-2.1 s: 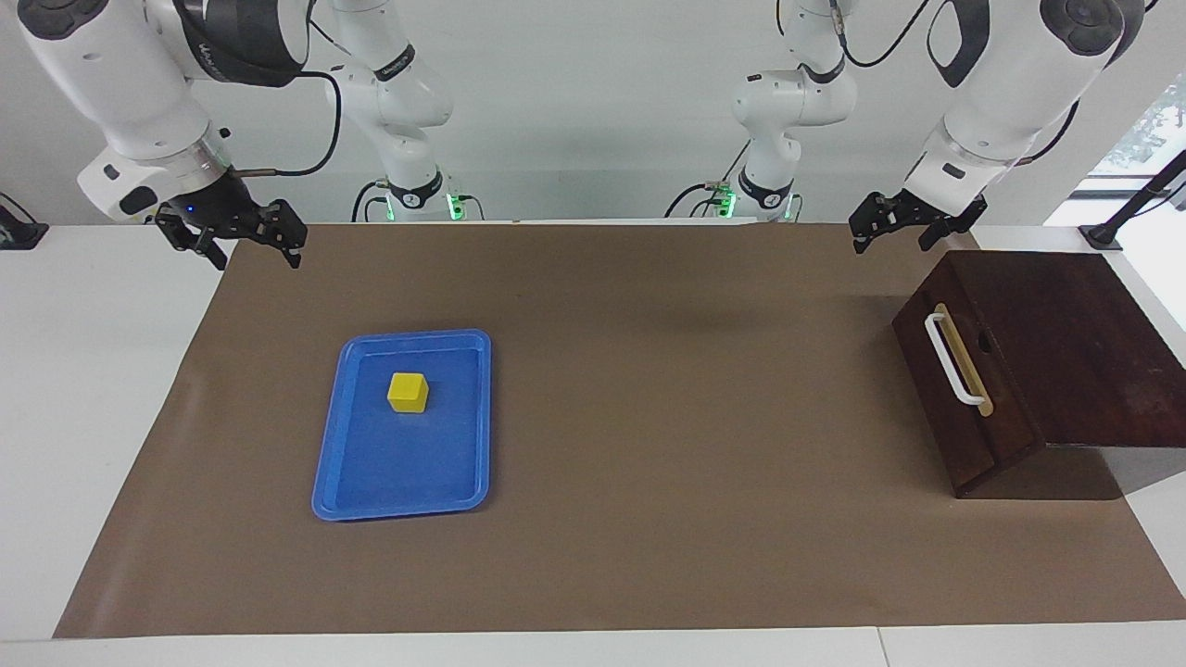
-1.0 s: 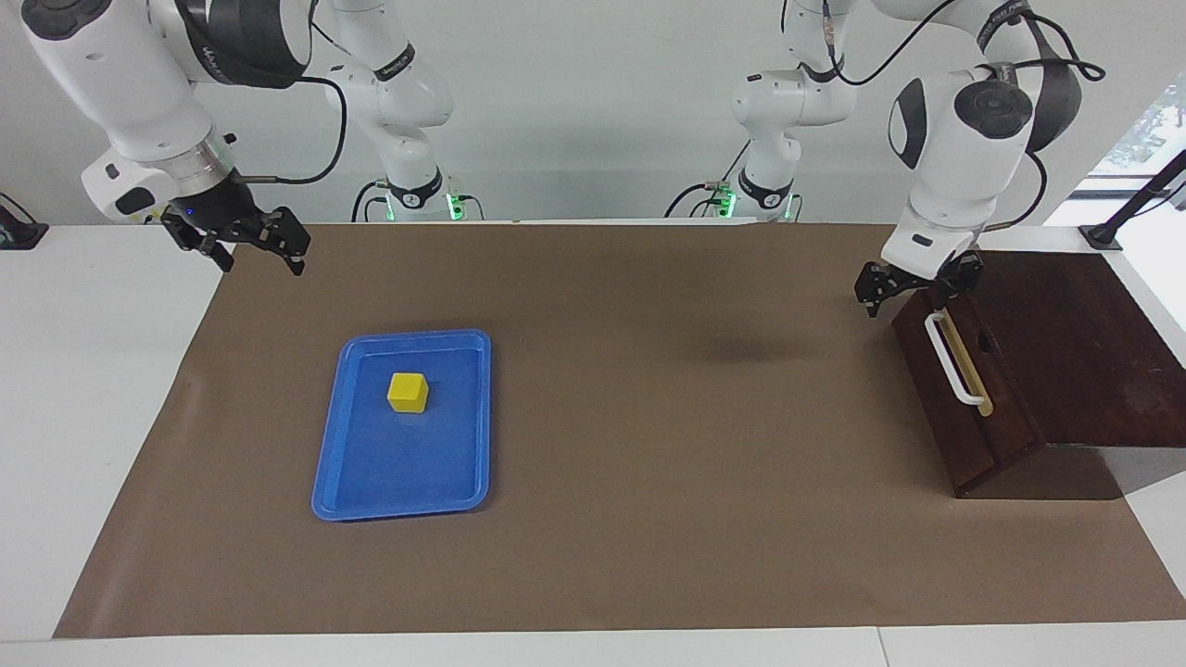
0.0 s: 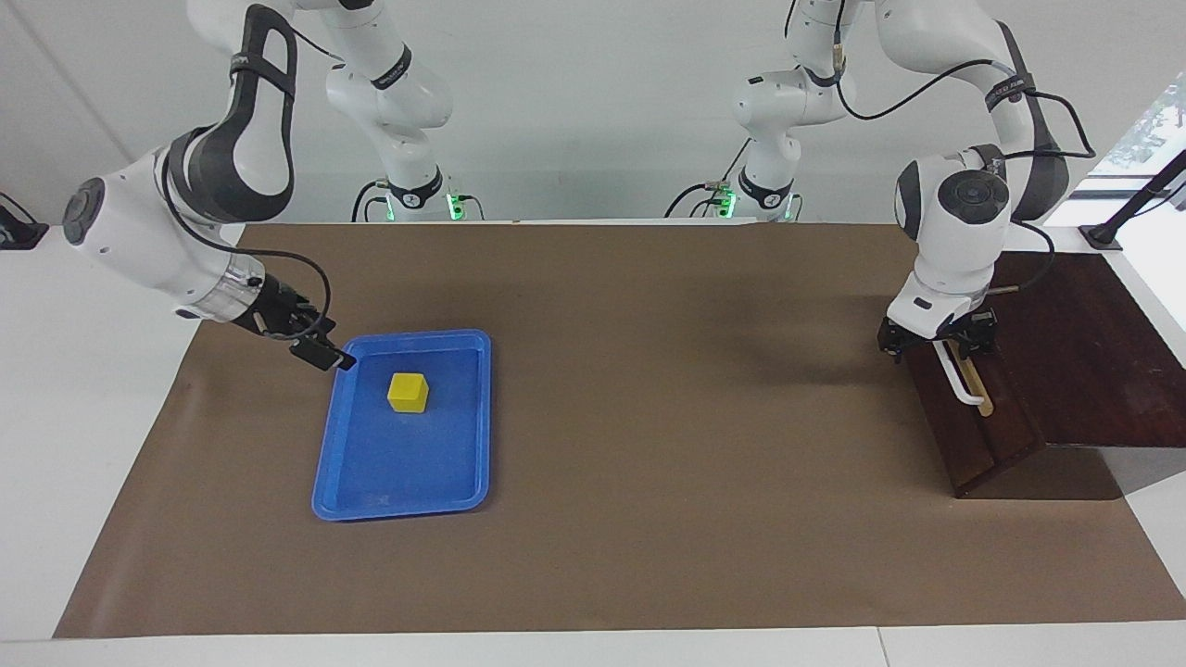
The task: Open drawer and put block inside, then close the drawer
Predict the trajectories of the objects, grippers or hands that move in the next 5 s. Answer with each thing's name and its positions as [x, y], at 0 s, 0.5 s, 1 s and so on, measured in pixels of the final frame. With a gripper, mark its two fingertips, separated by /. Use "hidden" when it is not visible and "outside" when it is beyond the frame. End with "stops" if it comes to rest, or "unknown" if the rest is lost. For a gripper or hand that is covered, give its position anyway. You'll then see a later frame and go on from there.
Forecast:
yellow block: [408, 393] [408, 393] [408, 393] [408, 393] [408, 393] [407, 393] [407, 396] [474, 383] [549, 374] [588, 363] [599, 358]
wooden drawer with white handle: [1019, 365] [1018, 365] [985, 366] [924, 369] stops
robot's left gripper: [897, 361]/[957, 358] [892, 364]/[952, 361] [850, 373]/[908, 366] [789, 371]/[844, 363] [786, 356]/[842, 345] [741, 311]/[792, 290] [684, 278]/[718, 245] [713, 307]/[719, 263] [682, 350]/[675, 302] [640, 384]/[628, 336] [616, 379]/[604, 332]
robot's right gripper: [357, 339]/[366, 378] [381, 360]/[382, 405] [394, 364]/[395, 410] [397, 367]/[397, 412] [402, 369]/[401, 415] [408, 380]/[407, 407] [405, 385]/[405, 411] [466, 372]/[470, 400] [577, 354]/[584, 381] [597, 345]/[602, 374] [598, 345]/[603, 374]

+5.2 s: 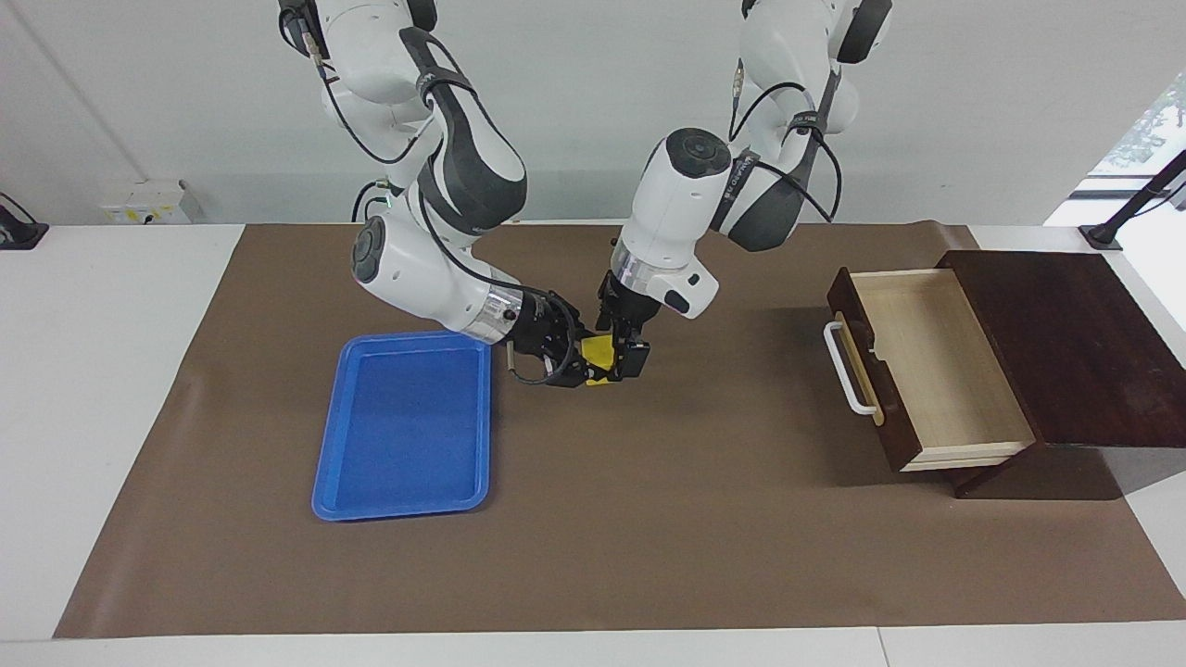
yellow block: [599, 358] [599, 357] [600, 356] [647, 351] [840, 325] [907, 338] [913, 345] [905, 345] [925, 345] hidden hidden
wooden drawer with white handle: [923, 371] [923, 371] [923, 371] [923, 371] [923, 371] [923, 371] [923, 371] [923, 371] [946, 369] [996, 366] [1019, 365]
robot's left gripper: [616, 379]/[604, 333] [617, 378]/[609, 350] [617, 378]/[609, 350] [655, 373]/[647, 344] [863, 346]/[849, 316] [959, 358]/[944, 330] [918, 364]/[904, 334] [918, 369]/[897, 320] [868, 391]/[852, 344] [961, 381]/[947, 333] [967, 378]/[960, 331]
robot's right gripper: [598, 345]/[603, 374] [598, 342]/[603, 371] [598, 342]/[603, 372] [584, 335]/[590, 386] [477, 331]/[490, 377] [353, 310]/[396, 334] [246, 275]/[309, 280] [236, 246]/[301, 244] [225, 255]/[292, 255] stops

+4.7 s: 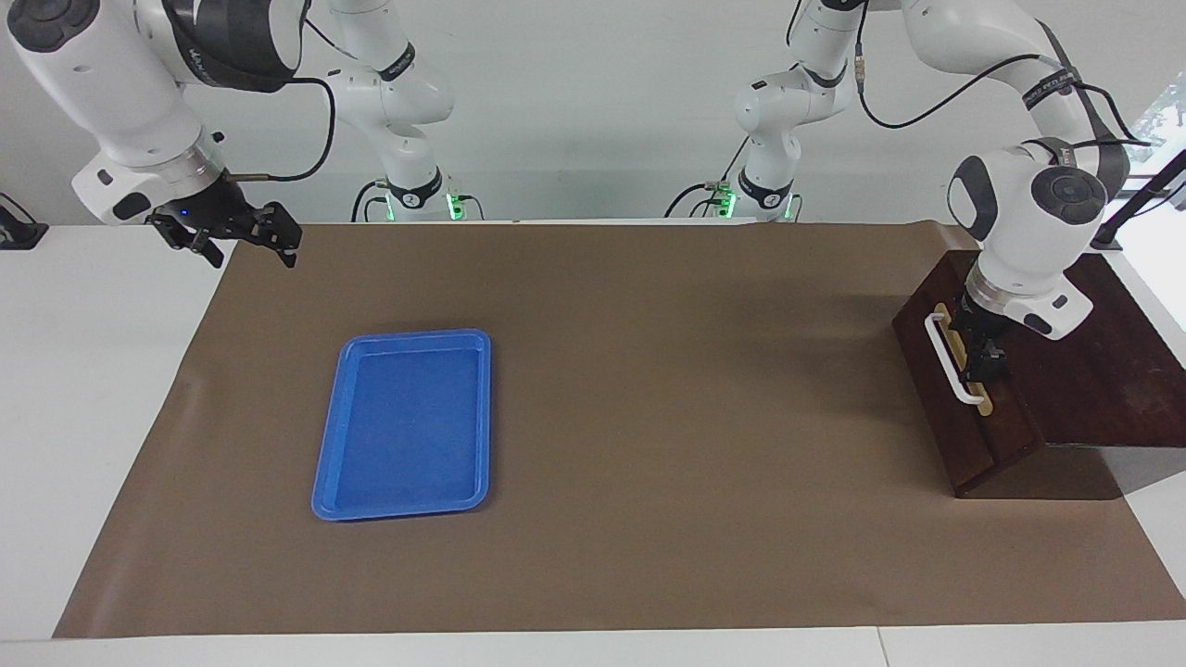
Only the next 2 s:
robot's left gripper: [971, 378]/[961, 331] [943, 371]/[943, 325] [894, 284]/[934, 252] [858, 272]/[916, 264] [869, 266]/[928, 262]

